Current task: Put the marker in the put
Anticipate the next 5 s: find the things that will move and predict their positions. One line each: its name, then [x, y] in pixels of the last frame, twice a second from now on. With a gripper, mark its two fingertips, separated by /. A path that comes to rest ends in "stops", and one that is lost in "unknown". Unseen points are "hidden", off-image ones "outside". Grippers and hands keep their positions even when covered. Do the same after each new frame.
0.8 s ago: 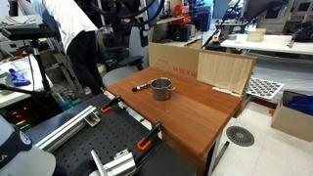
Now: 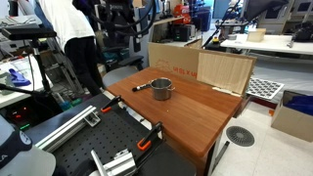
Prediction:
black and white marker: [143, 87] [143, 87] [143, 87] [143, 87] [143, 87] [143, 87] [143, 86] [144, 85] [143, 81] [137, 74] [128, 72]
gripper: [137, 51]/[115, 46] [123, 67]/[105, 60] [125, 75]/[113, 68] [130, 79]/[121, 72] [137, 83]/[131, 75] [140, 89]/[136, 82] [141, 90]/[138, 86] [139, 89]/[138, 88] [142, 84]/[140, 83] [134, 78]/[132, 77] [123, 76]/[121, 74]

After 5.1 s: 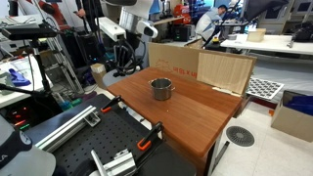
black and white marker: [127, 71] [131, 70] [139, 67] [148, 73] [153, 77] [157, 79] [158, 83] [157, 86] stops
gripper: [123, 76]/[120, 73] [126, 75]/[124, 72] [133, 73]/[132, 69] [140, 78]/[139, 75] [147, 81]/[146, 78] [149, 84]/[148, 81] [153, 85]/[150, 75] [156, 80]/[151, 66] [155, 68]/[147, 54] [153, 65]/[145, 52] [153, 65]/[145, 52]

